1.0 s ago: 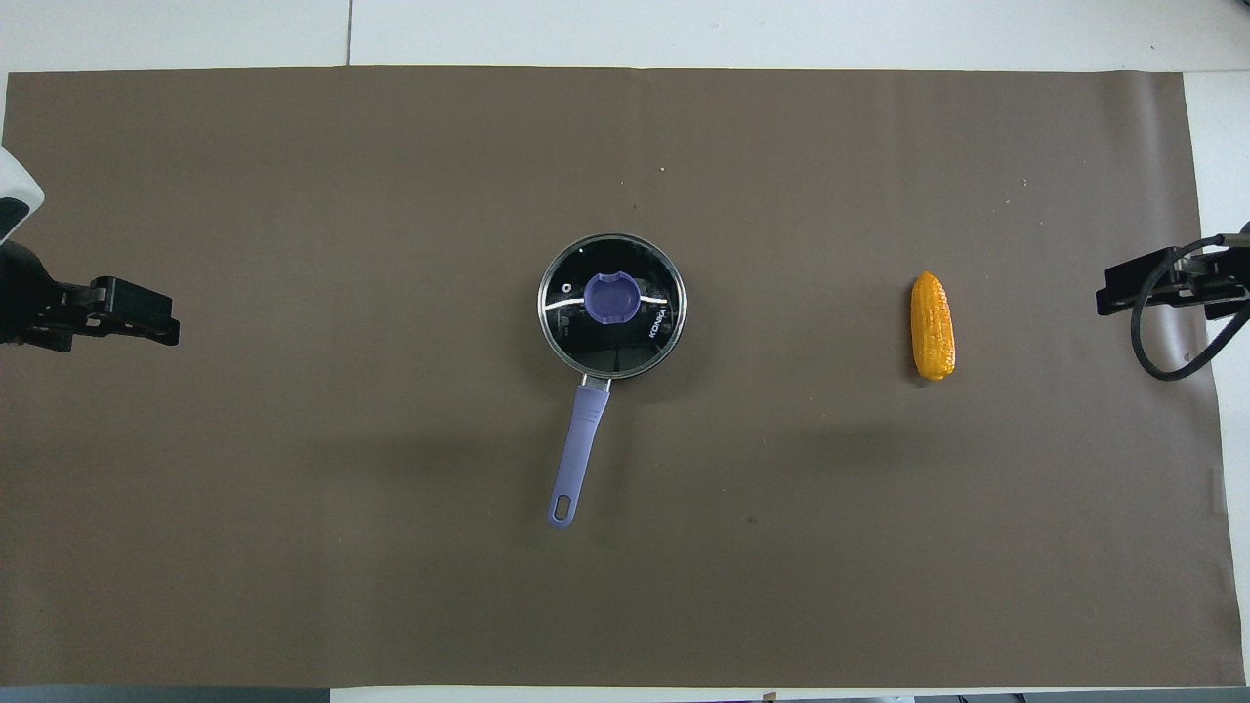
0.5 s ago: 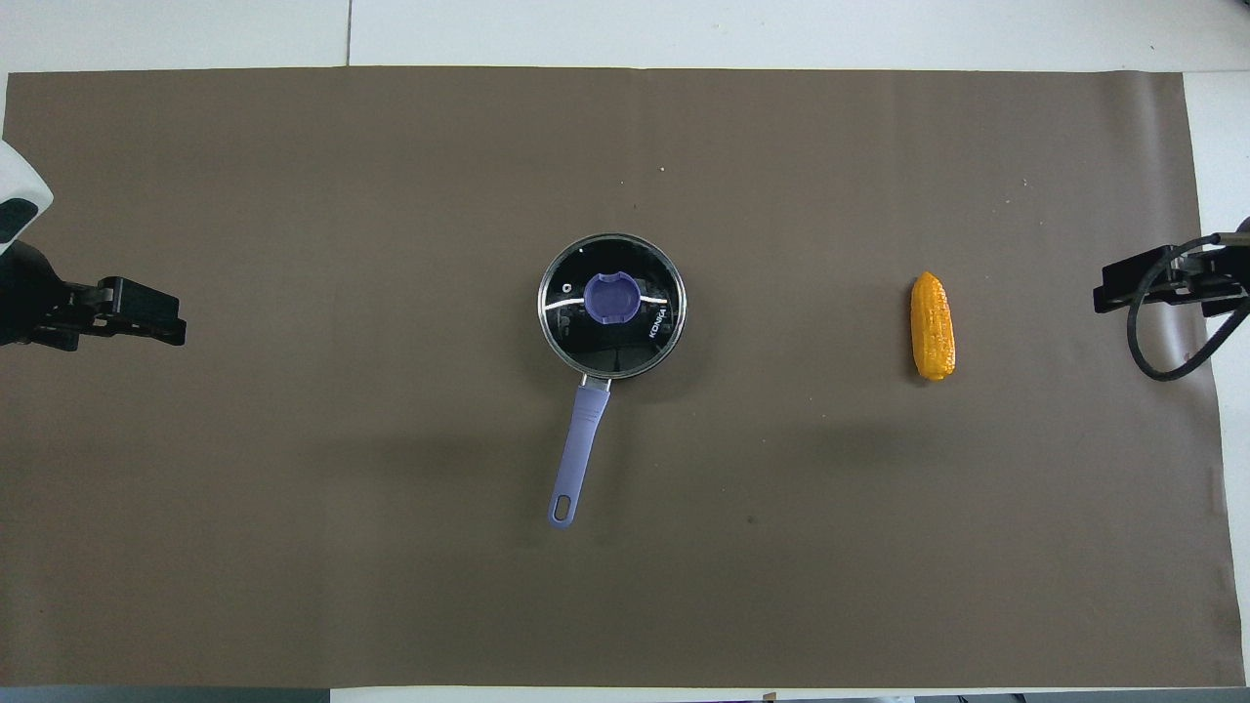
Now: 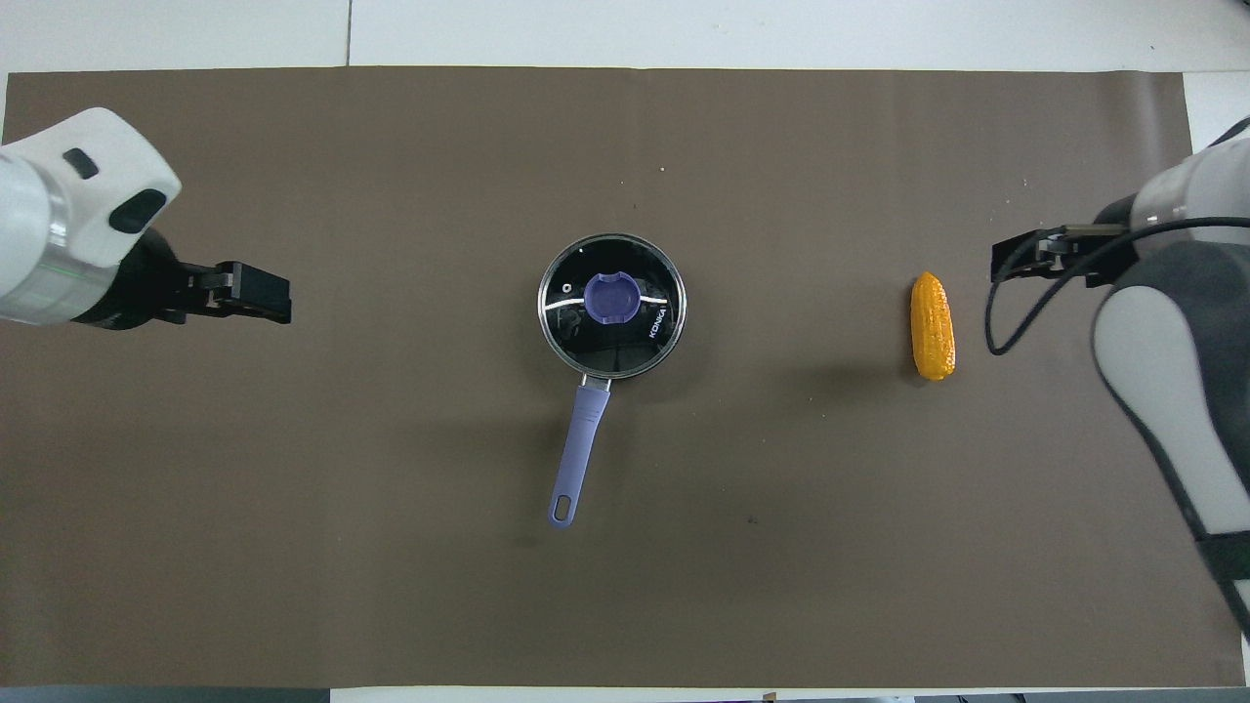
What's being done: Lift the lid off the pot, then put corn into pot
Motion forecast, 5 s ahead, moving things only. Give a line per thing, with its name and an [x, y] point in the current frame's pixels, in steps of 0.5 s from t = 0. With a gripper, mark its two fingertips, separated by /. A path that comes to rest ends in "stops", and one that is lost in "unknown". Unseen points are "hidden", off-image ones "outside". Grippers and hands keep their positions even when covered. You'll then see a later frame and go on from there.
glass lid with purple knob: [611, 305] [611, 305] [611, 305] [611, 305] [611, 305] [611, 305] [611, 305] [592, 301] [372, 249] [200, 269] [211, 303]
yellow corn cob: [934, 326] [934, 326] [934, 326] [930, 326] [922, 309] [863, 274] [812, 268] [805, 268] hidden [611, 305] [604, 314]
robot's left gripper: [285, 309]/[187, 310] [586, 268]/[500, 274] [639, 285]/[559, 283] [643, 283]/[565, 280] [644, 285]/[568, 282] [640, 292]/[582, 288] [638, 292]/[584, 289] [615, 279]/[556, 280] [364, 215]/[300, 220] [202, 255]/[148, 257] [217, 290]/[168, 289]
robot's right gripper: [1077, 278]/[990, 273] [960, 311]/[889, 307] [955, 322]/[888, 323] [942, 333]/[904, 333] [933, 314]/[904, 316] [882, 276]/[850, 279] [832, 276]/[799, 277] [825, 275]/[793, 276] [741, 293]/[708, 291] [633, 304]/[602, 300] [618, 298]/[587, 294]

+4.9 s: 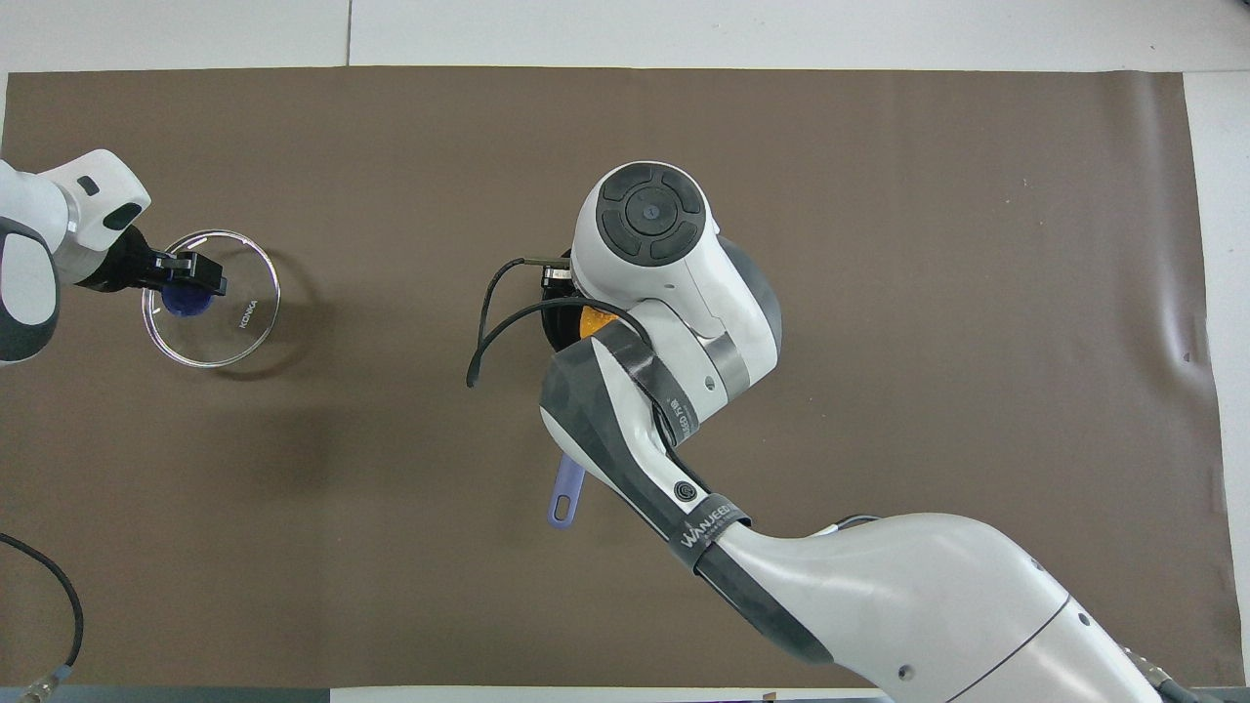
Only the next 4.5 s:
glass lid with purple knob: [211, 299] [213, 314] [220, 323] stops
robot's left gripper: [216, 285]/[166, 284] [219, 301]/[170, 300] [225, 313]/[177, 312] [218, 288]/[147, 285] [142, 266]/[44, 266] [150, 347]/[48, 349] [159, 332]/[53, 336] [173, 329]/[69, 334] stops
robot's right gripper: [617, 297]/[587, 293] [644, 297]/[585, 292] [721, 267]/[642, 264] [904, 231]/[809, 239] [1085, 231]/[975, 249] [1097, 250]/[990, 270] [1106, 277]/[1001, 294] [1117, 310]/[1014, 323] [1148, 293]/[1044, 301] [1143, 298]/[1037, 307]

